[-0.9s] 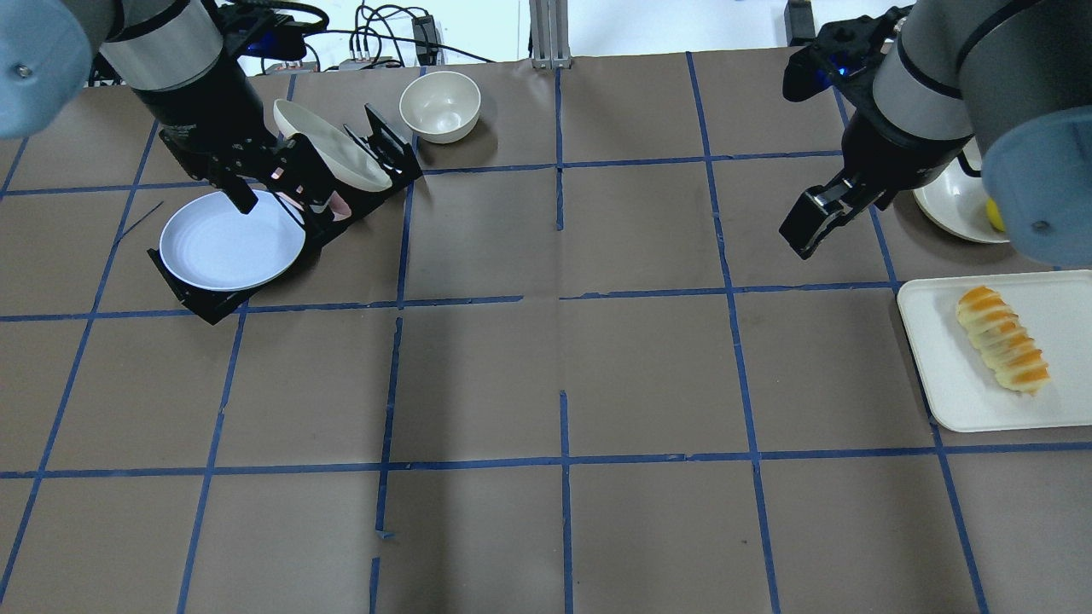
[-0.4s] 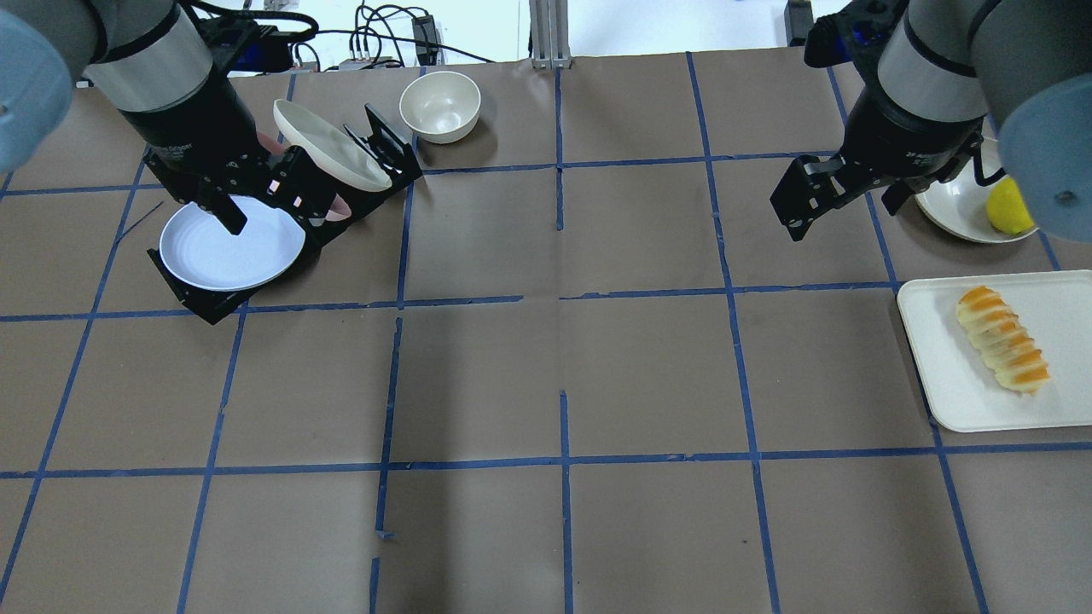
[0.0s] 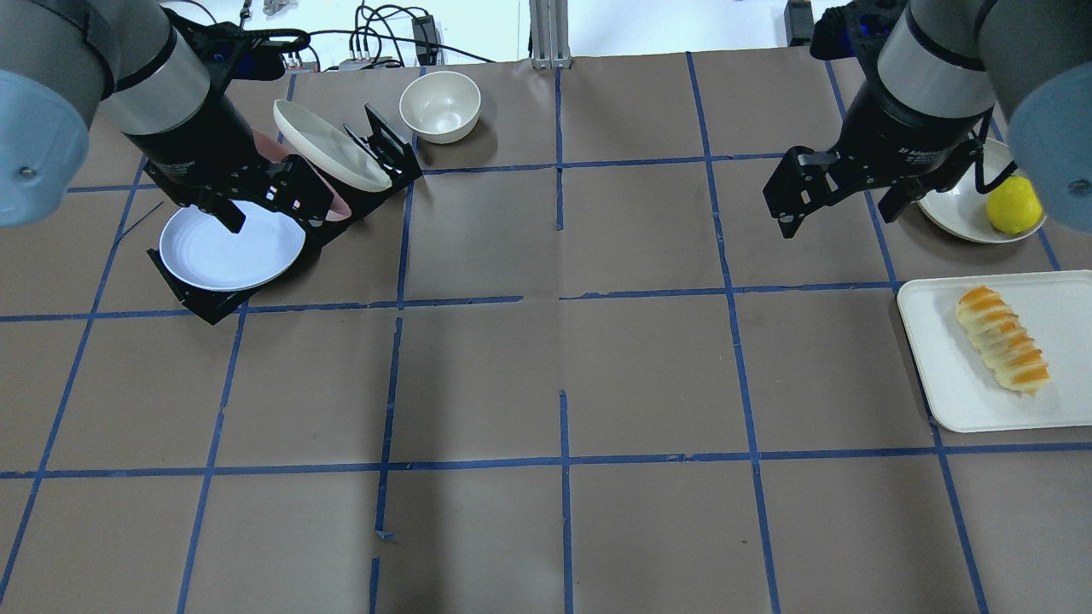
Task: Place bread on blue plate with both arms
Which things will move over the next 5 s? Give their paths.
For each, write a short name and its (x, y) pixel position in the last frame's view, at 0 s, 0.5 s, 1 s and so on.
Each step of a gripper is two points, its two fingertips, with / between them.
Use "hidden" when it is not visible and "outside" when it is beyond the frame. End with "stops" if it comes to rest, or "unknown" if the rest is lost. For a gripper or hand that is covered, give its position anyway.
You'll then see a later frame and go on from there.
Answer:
blue plate: (232, 239) (232, 239) (232, 239) (232, 239) (232, 239) (232, 239) (232, 239) (220, 228) (184, 227) (286, 234) (389, 241)
golden striped bread: (1002, 338) (1002, 338) (1002, 338) (1002, 338) (1002, 338) (1002, 338) (1002, 338) (1003, 343) (1003, 324) (948, 282) (893, 241)
robot's left gripper: (245, 227)/(321, 236) (145, 212)/(212, 227) (96, 192)/(151, 209) (123, 164)/(170, 176) (170, 180)/(209, 188) (186, 201)/(224, 207) (193, 209)/(210, 212) (179, 198)/(181, 198) (137, 194)/(139, 195) (131, 208)/(134, 208) (254, 229)/(258, 229)
robot's right gripper: (787, 229)/(879, 216) (790, 236)/(881, 223) (858, 231)/(943, 224) (981, 250)/(1054, 241) (994, 291)/(1056, 282) (964, 320)/(1019, 311) (960, 331)/(1007, 323) (977, 334)/(998, 330) (986, 310)/(997, 307) (1000, 218)/(1007, 215) (926, 170)/(934, 168)

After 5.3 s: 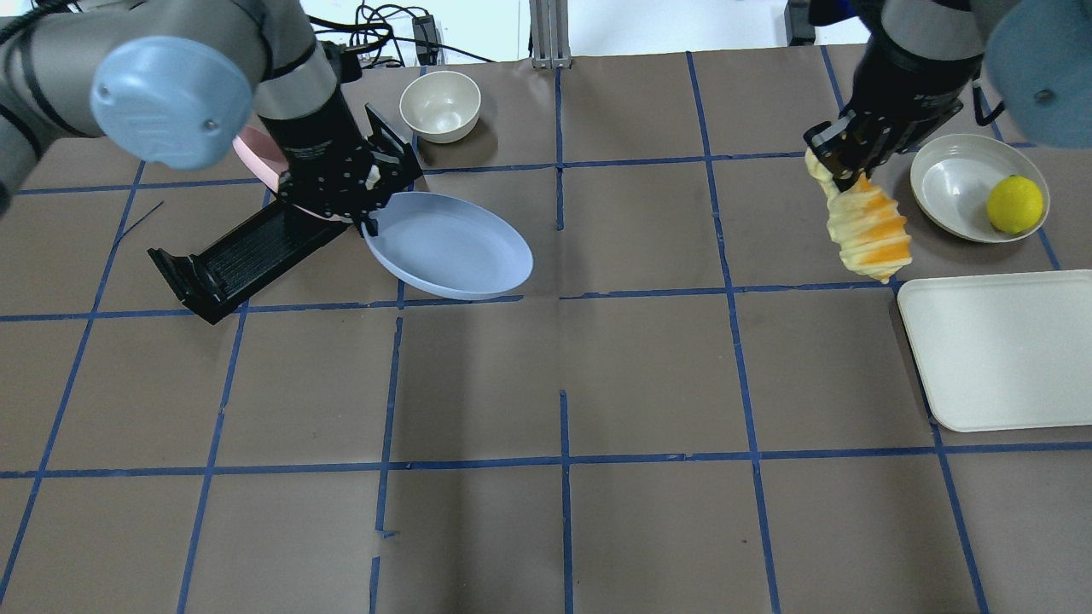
blue plate: (447, 246) (539, 279) (561, 341) (555, 348) stops
golden striped bread: (862, 217) (779, 278) (749, 288) (701, 302) (647, 317) (605, 343) (569, 368) (553, 374) (540, 374) stops
robot's left gripper: (361, 232)/(365, 231) (467, 267)/(472, 266) (483, 276)/(521, 265) (383, 210)/(459, 204) (243, 190)/(319, 185) (199, 202)/(275, 198) (212, 227)/(288, 224) (259, 231)/(330, 220) (252, 232)/(323, 223) stops
robot's right gripper: (847, 186)/(855, 183) (757, 244)/(765, 242) (732, 251)/(740, 249) (680, 265)/(687, 263) (623, 288)/(630, 286) (580, 321)/(587, 318) (553, 343)/(559, 340) (544, 351)/(557, 344) (523, 347)/(572, 320) (533, 271)/(599, 243) (626, 183)/(702, 159)

